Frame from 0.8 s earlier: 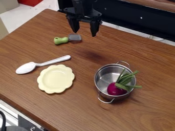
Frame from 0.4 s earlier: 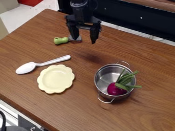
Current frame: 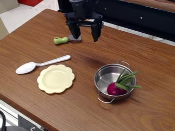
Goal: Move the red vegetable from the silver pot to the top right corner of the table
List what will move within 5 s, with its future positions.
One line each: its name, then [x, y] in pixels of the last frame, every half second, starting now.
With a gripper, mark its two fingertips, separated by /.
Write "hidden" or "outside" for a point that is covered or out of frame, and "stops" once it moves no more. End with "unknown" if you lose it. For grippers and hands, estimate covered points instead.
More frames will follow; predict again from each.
red onion with green leaves: [121, 85] [121, 85] [121, 85] [120, 84] [120, 84] [118, 83] [115, 77] [107, 51] [107, 35] [113, 40] [117, 41]
black robot gripper: [76, 39]/[95, 42] [95, 53]/[117, 58] [111, 68]/[135, 77] [114, 72]/[137, 80] [116, 75]/[132, 81] [116, 77]/[123, 80] [112, 70]/[116, 72] [104, 43]/[108, 44] [103, 27]/[108, 27] [112, 32]/[116, 33] [111, 33]/[122, 33]

